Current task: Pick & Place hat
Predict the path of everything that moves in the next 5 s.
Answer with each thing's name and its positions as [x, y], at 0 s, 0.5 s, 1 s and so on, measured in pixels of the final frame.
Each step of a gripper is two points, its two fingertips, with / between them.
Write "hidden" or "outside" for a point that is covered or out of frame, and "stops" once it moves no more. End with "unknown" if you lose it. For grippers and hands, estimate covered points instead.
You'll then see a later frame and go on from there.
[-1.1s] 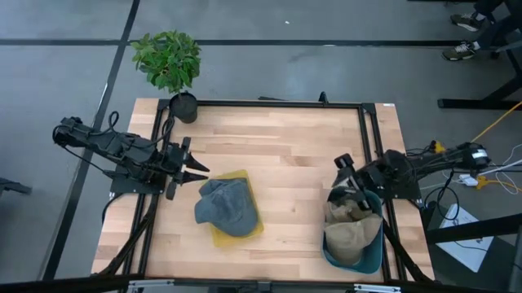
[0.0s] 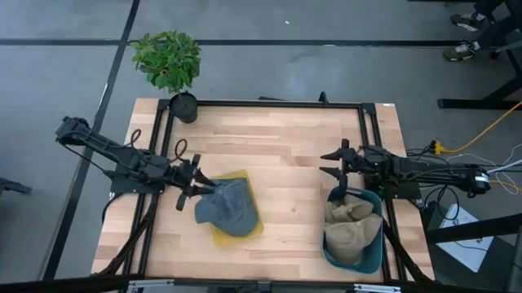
robot's left gripper: [216, 186]/[215, 191] [202, 190]/[199, 195] [200, 176]/[198, 182] [205, 168]/[203, 174] [208, 160]/[208, 165] stops

